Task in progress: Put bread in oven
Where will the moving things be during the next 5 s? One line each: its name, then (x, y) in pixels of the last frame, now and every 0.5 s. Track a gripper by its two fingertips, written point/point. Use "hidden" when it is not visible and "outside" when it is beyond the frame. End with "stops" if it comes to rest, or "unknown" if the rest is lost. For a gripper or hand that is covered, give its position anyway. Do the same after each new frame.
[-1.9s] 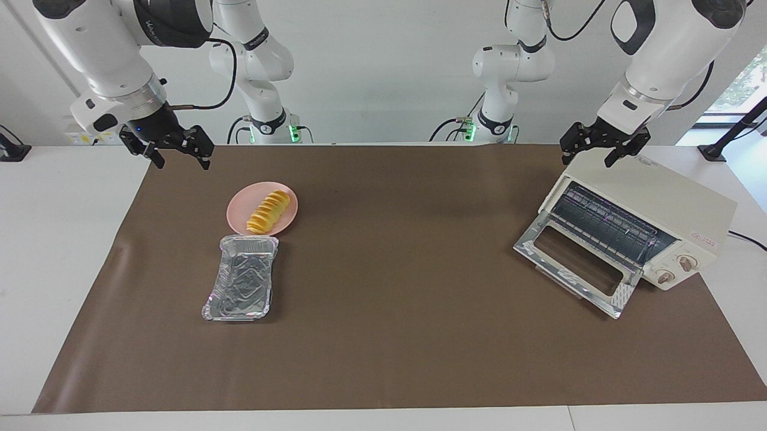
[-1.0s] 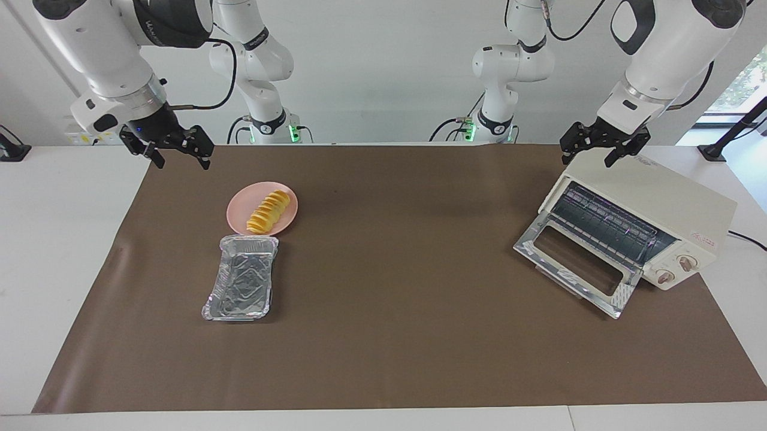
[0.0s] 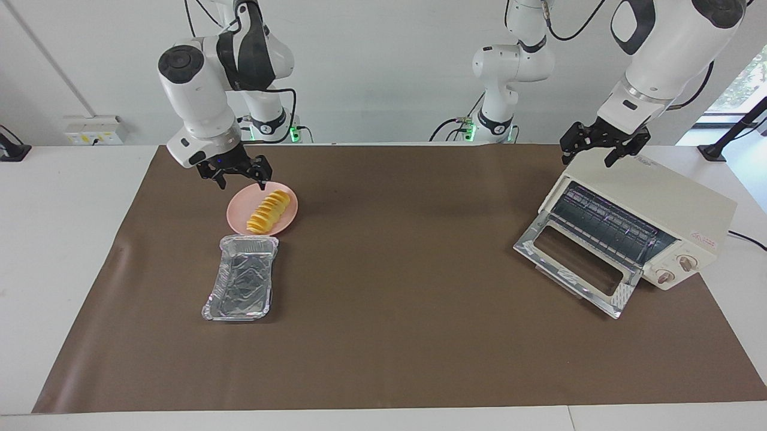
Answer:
yellow ridged bread loaf: (268, 212) (268, 212) (268, 212) (268, 212) (268, 212) (261, 209) (237, 208) (237, 259) (251, 269) stops
robot's right gripper: (225, 186)/(262, 188) (251, 196)/(283, 203) (253, 205)/(281, 214) (250, 208)/(276, 218) (260, 212)/(276, 218) (264, 206)/(270, 208) (229, 208)/(234, 209) (236, 259)/(240, 259) (248, 269)/(252, 268) (236, 268)/(260, 267) (192, 271)/(228, 267)

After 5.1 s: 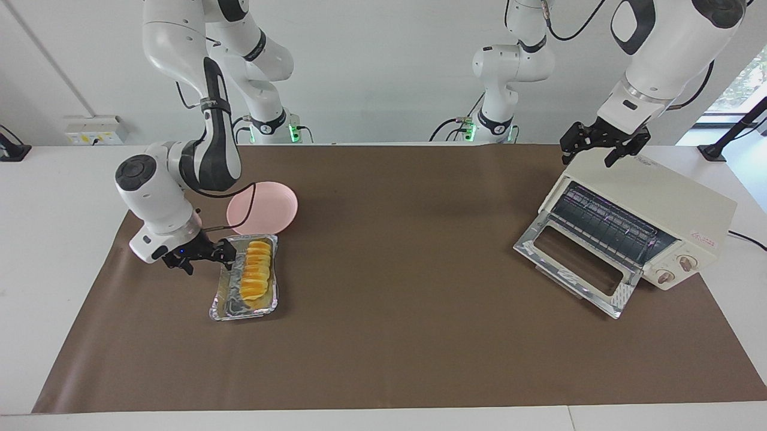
yellow ridged bread loaf: (255, 272) (255, 272) (260, 276) (331, 272) (405, 256) (409, 261) stops
aluminium foil tray: (246, 277) (246, 277) (251, 281) (324, 278) (400, 261) (403, 266) stops
robot's left gripper: (568, 161)/(608, 163) (568, 161)/(608, 163) (568, 161)/(608, 163) (568, 161)/(608, 163) (568, 161)/(608, 163) (568, 161)/(608, 163) (568, 161)/(608, 163) (568, 161)/(607, 163) (555, 163)/(595, 165) (465, 208)/(503, 205) (382, 236)/(418, 231)
robot's right gripper: (193, 272)/(229, 268) (205, 273)/(229, 270) (221, 278)/(222, 278) (300, 271)/(301, 271) (374, 255)/(375, 255) (379, 258)/(380, 258) (375, 258)/(382, 258) (336, 250)/(369, 252) (244, 199)/(284, 200) (197, 171)/(238, 172) (176, 172)/(218, 175)

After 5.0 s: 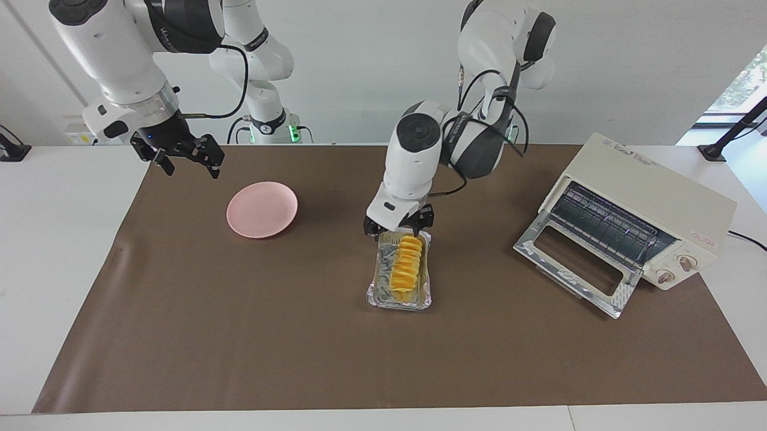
yellow ridged bread loaf: (406, 265) (406, 265) (406, 265) (406, 265) (406, 263) (419, 260) (469, 257) (544, 256) (565, 243) (584, 234) (595, 228)
aluminium foil tray: (400, 268) (400, 268) (400, 268) (400, 268) (403, 267) (419, 265) (471, 264) (548, 260) (571, 249) (589, 240) (600, 234)
robot's left gripper: (382, 236)/(418, 231) (360, 258)/(393, 252) (358, 258)/(388, 253) (362, 258)/(386, 253) (368, 257)/(377, 255) (377, 258)/(377, 257) (436, 259)/(437, 259) (512, 263)/(512, 262) (539, 258)/(540, 258) (561, 252)/(562, 252) (575, 244)/(575, 244)

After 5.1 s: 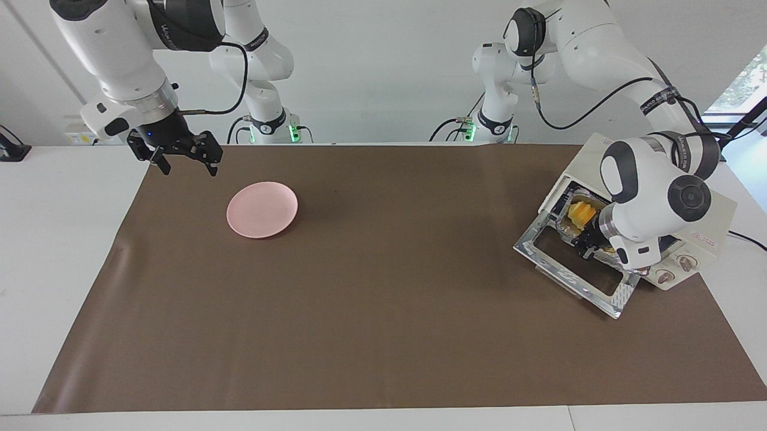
robot's left gripper: (577, 244)/(577, 243) (580, 239)/(580, 239) (581, 233)/(582, 232) (581, 231)/(581, 230) (577, 236)/(583, 227) (576, 245)/(595, 219) (579, 240)/(604, 217) (586, 205)/(620, 192) (591, 172)/(629, 166) (588, 160)/(626, 158) (581, 160)/(620, 159)

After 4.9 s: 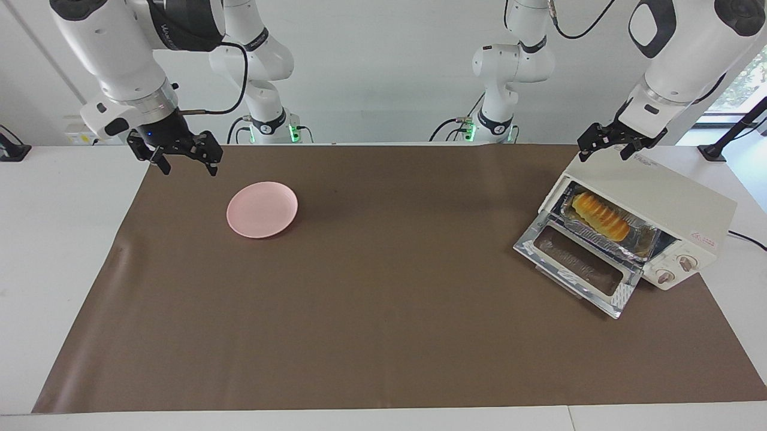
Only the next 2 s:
robot's left gripper: (585, 158)/(624, 156) (575, 166)/(613, 166) (577, 171)/(616, 171) stops

